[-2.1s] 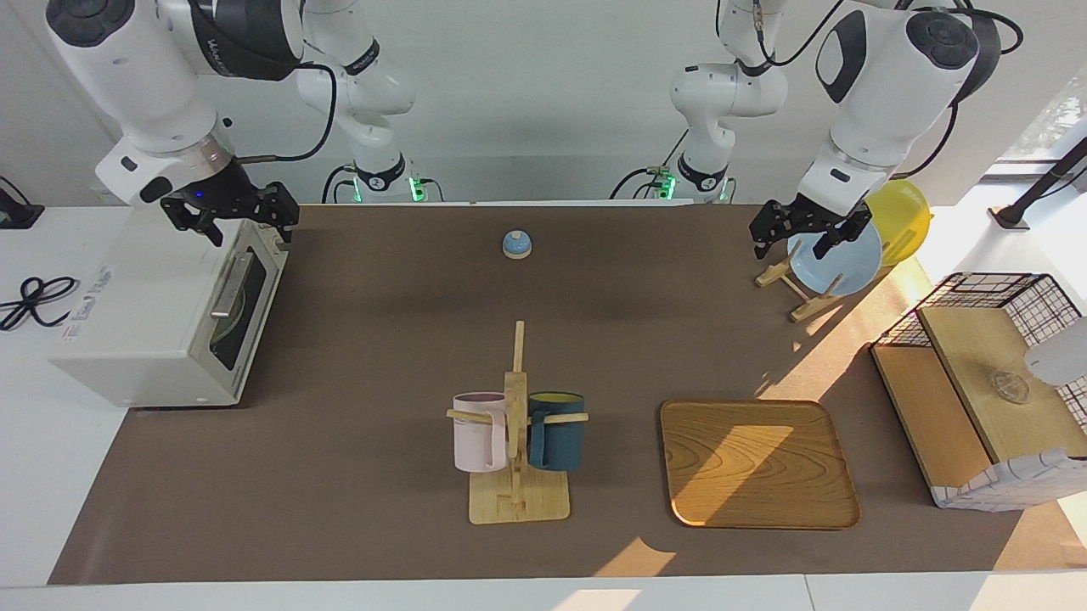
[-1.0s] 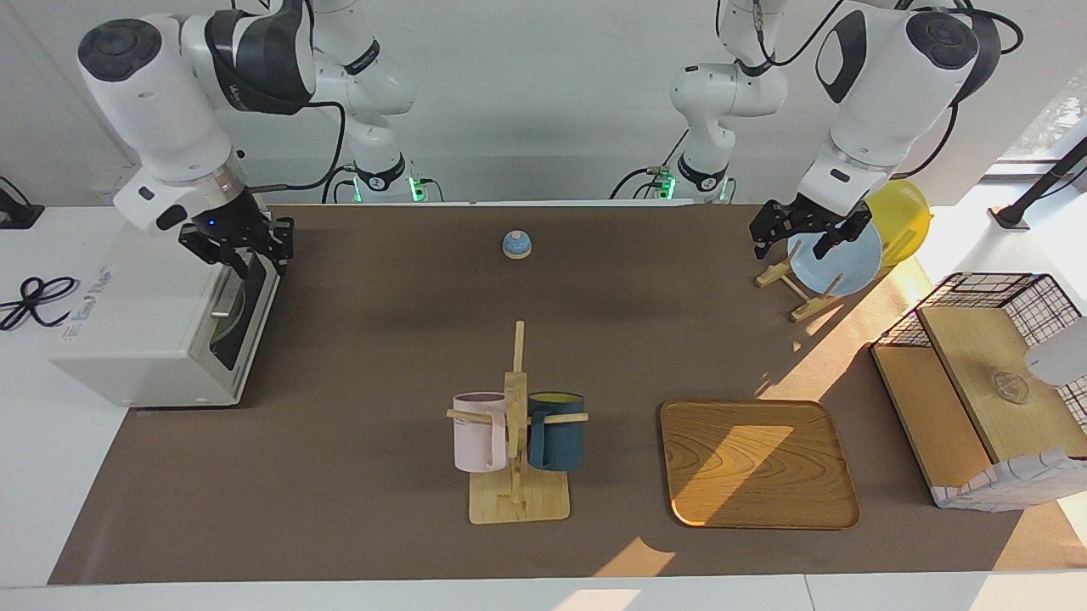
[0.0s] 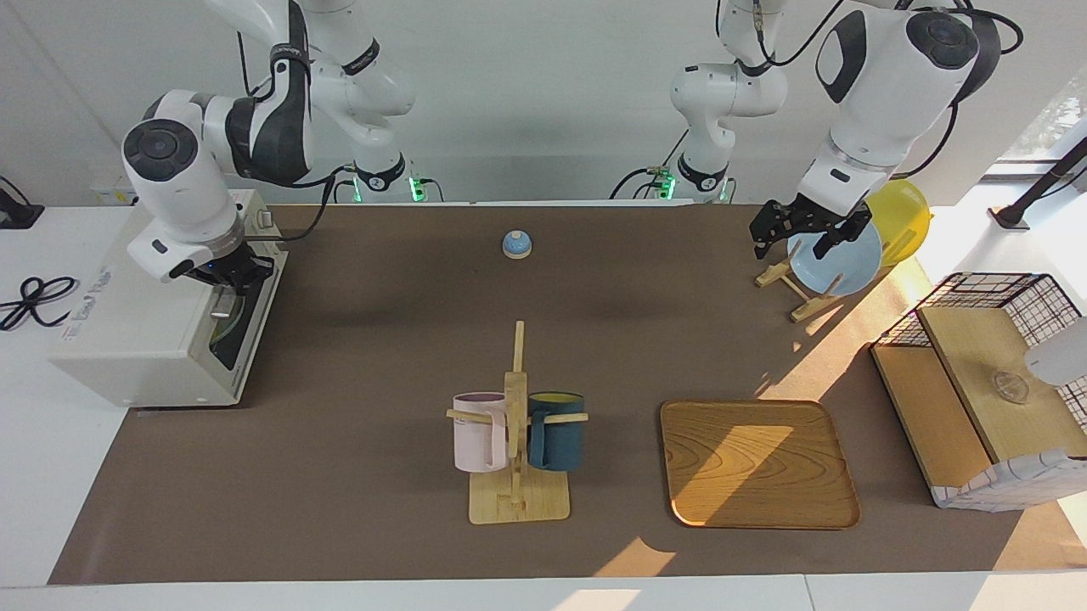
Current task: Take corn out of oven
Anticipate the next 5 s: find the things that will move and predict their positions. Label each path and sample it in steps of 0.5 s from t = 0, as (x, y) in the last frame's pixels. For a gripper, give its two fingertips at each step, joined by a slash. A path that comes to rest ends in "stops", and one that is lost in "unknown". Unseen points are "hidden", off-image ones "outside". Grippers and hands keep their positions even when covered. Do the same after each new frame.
oven door: (241, 311) (241, 311) (241, 311) (241, 311) (254, 312) (282, 323) (295, 331) stops
light green plate: hidden hidden hidden hidden (211, 311) (224, 313) (236, 315) (241, 316) (241, 316) (242, 316) (251, 317)
yellow corn cob: hidden hidden hidden hidden (214, 304) (233, 304) (248, 304) (253, 305) stops
robot's right gripper: (240, 291)/(241, 291) (239, 287)/(240, 287) (233, 283)/(233, 283) (227, 281)/(227, 281) (257, 287)/(258, 287) (334, 324)/(335, 323) (345, 335)/(346, 335) (374, 331)/(374, 331) (295, 299)/(329, 300) (274, 304)/(298, 306) (279, 307)/(299, 308)

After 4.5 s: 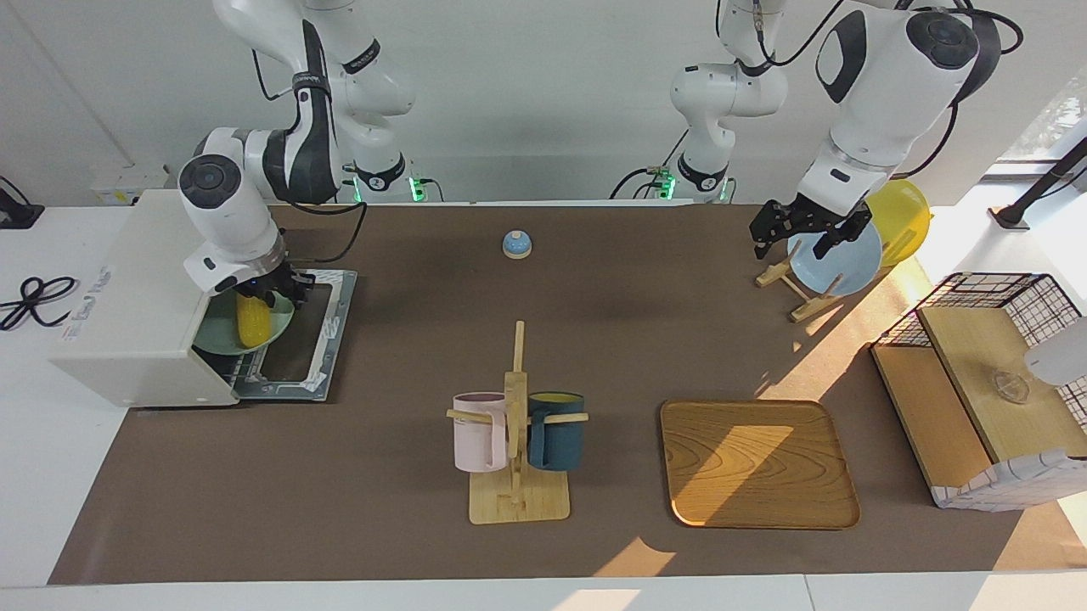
light green plate: (241, 316) (251, 317) (260, 319) (363, 324) (477, 333) (497, 339) stops
yellow corn cob: (253, 305) (257, 309) (261, 312) (353, 319) (477, 328) (496, 336) stops
robot's left gripper: (763, 255)/(817, 254) (763, 255)/(817, 254) (763, 255)/(817, 254) (763, 255)/(817, 254) (763, 255)/(817, 254) (763, 255)/(817, 254) (762, 254)/(816, 253) (756, 248)/(811, 248) (658, 249)/(711, 250) (529, 275)/(578, 278) (485, 313)/(531, 319)
robot's right gripper: (273, 304)/(298, 306) (278, 307)/(298, 308) (303, 309)/(305, 309) (413, 298)/(414, 298) (526, 331)/(528, 331) (537, 334)/(553, 336) (427, 332)/(463, 336) (390, 345)/(392, 345) (353, 346)/(354, 346) (343, 350)/(344, 350) (322, 327)/(323, 327)

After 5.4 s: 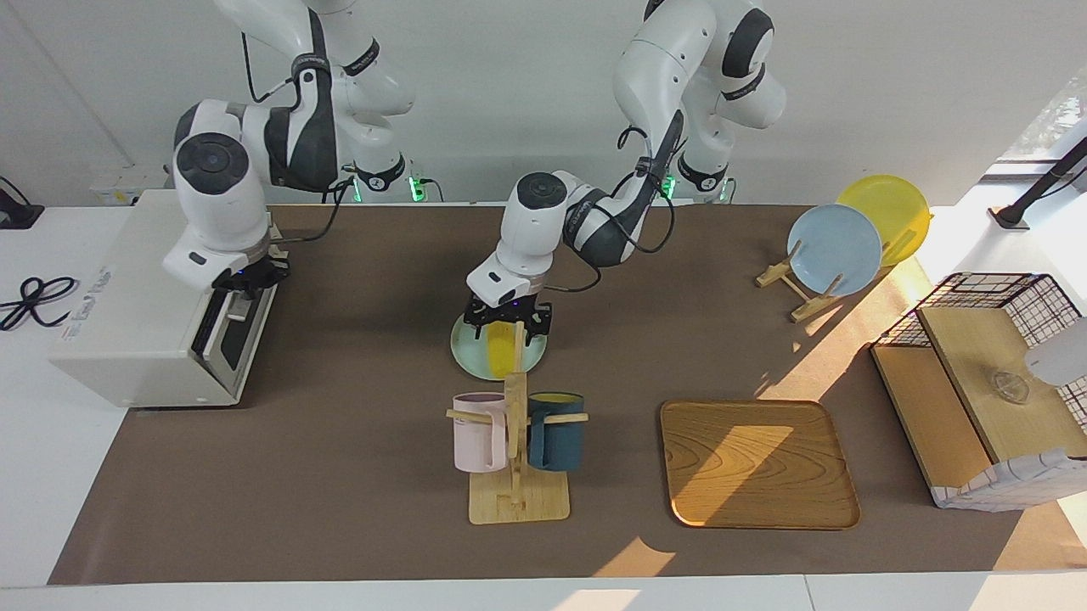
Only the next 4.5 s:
yellow corn cob: (499, 336) (499, 336) (499, 336) (513, 333) (614, 353) (705, 419) (751, 457) stops
robot's left gripper: (478, 339)/(524, 345) (480, 346)/(525, 352) (483, 346)/(521, 352) (495, 341)/(521, 344) (605, 360)/(634, 360) (719, 428)/(748, 428) (740, 470)/(769, 470) (735, 466)/(783, 466) (780, 390)/(835, 387) (785, 274)/(842, 270)
robot's right gripper: (249, 295)/(250, 295) (251, 262)/(251, 262) (248, 244)/(278, 240) (217, 243)/(281, 236) (216, 244)/(280, 238) (224, 242)/(288, 239) stops

